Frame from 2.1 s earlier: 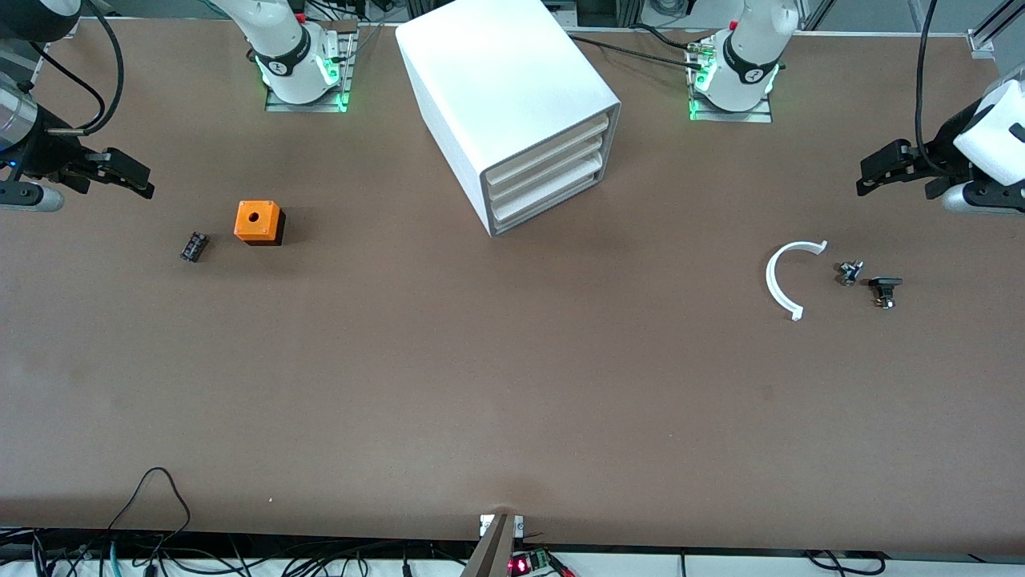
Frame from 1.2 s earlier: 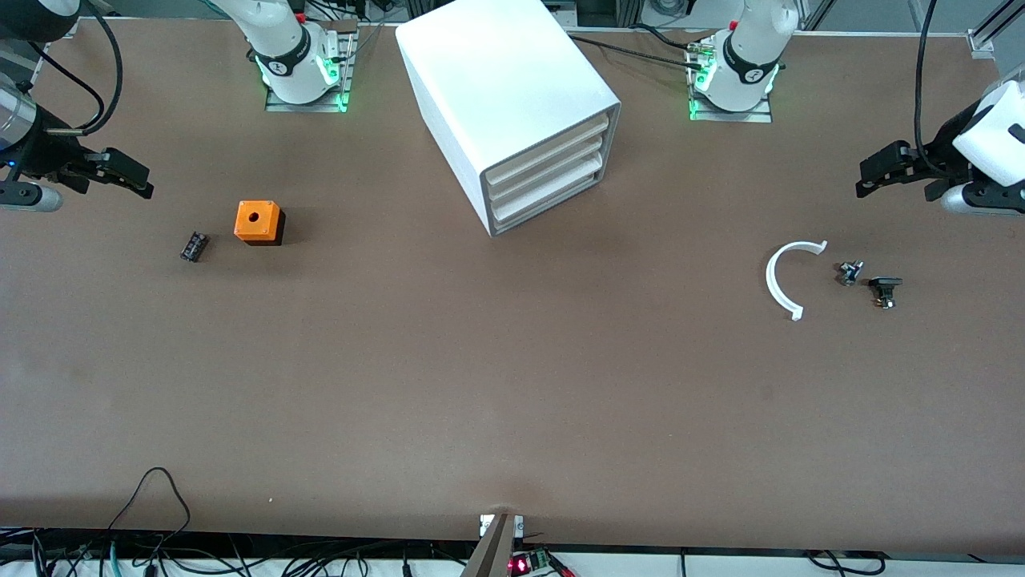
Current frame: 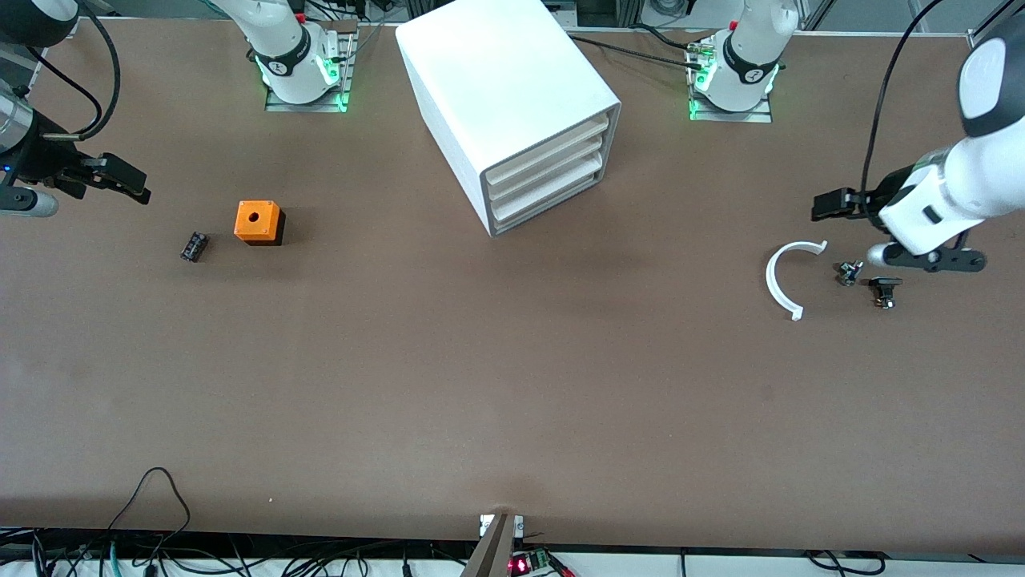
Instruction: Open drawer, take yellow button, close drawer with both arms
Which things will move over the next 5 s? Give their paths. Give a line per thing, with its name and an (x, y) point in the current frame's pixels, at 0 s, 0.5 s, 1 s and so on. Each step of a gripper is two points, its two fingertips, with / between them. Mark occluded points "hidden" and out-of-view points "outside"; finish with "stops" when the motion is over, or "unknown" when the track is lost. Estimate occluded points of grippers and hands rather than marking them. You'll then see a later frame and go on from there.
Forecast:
white drawer: (522, 104) (522, 104) (522, 104) (522, 104) (522, 104) (524, 107) (541, 135) (559, 164) (575, 189) stops
robot's left gripper: (814, 214)/(869, 219) (735, 164)/(771, 173) (670, 153)/(688, 165) (590, 154)/(612, 170) (570, 134)/(591, 150) (560, 131)/(572, 140) (609, 189)/(617, 195) (623, 210)/(637, 220) (690, 237)/(721, 254) (816, 209)/(868, 232) (870, 183)/(936, 198)
robot's right gripper: (85, 194)/(145, 199) (86, 194)/(145, 199) (88, 195)/(147, 200) (96, 197)/(155, 201) (202, 227)/(261, 217) (271, 247)/(329, 229) (286, 248)/(343, 229) (367, 234)/(419, 207) (493, 217)/(530, 175) (542, 207)/(559, 159) (543, 220)/(543, 173)

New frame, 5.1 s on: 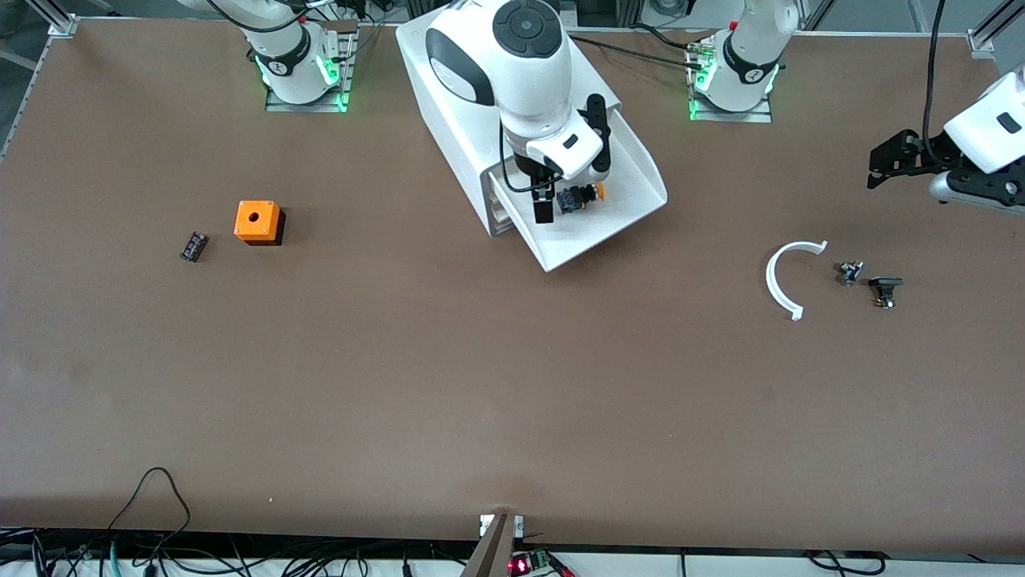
white drawer: (575, 189) (575, 189) (575, 189) (575, 189) (575, 189) (575, 189) (575, 189) (575, 189) (575, 189) (575, 189) (557, 161)
yellow button with black body: (581, 196) (581, 196) (581, 196) (581, 196) (581, 196) (583, 193) (592, 187) (556, 219) (440, 273) (309, 297) (252, 305)
robot's left gripper: (872, 184)/(938, 197) (879, 185)/(944, 197) (878, 185)/(943, 198) (877, 186)/(942, 198) (877, 186)/(942, 198) (877, 186)/(942, 198) (874, 188)/(939, 201) (853, 209)/(913, 223) (771, 250)/(826, 250) (675, 275)/(719, 264) (613, 234)/(657, 225)
robot's right gripper: (544, 219)/(542, 173) (562, 205)/(551, 162) (566, 218)/(555, 176) (570, 221)/(559, 180) (570, 218)/(561, 185) (571, 208)/(566, 190) (578, 203)/(574, 185) (546, 232)/(551, 213) (413, 289)/(430, 272) (288, 290)/(310, 282) (229, 303)/(249, 297)

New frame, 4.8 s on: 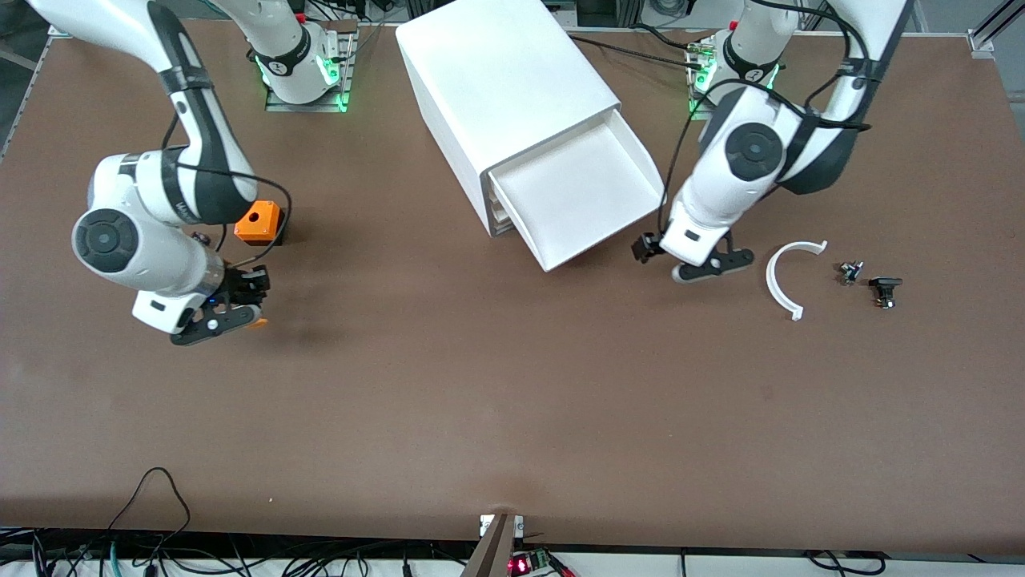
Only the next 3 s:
white drawer: (575, 189) (539, 133) (522, 104) stops
robot's left gripper: (642, 257)/(686, 246) (580, 198)/(623, 191) (568, 165)/(611, 161) (577, 184)/(620, 178) (704, 267)/(747, 254) (852, 204)/(911, 206) (862, 193)/(925, 195)
robot's right gripper: (238, 300)/(259, 293) (240, 300)/(259, 295) (233, 301)/(258, 293) (212, 300)/(255, 289) (190, 272)/(243, 271) (119, 249)/(183, 254) (10, 203)/(80, 219)

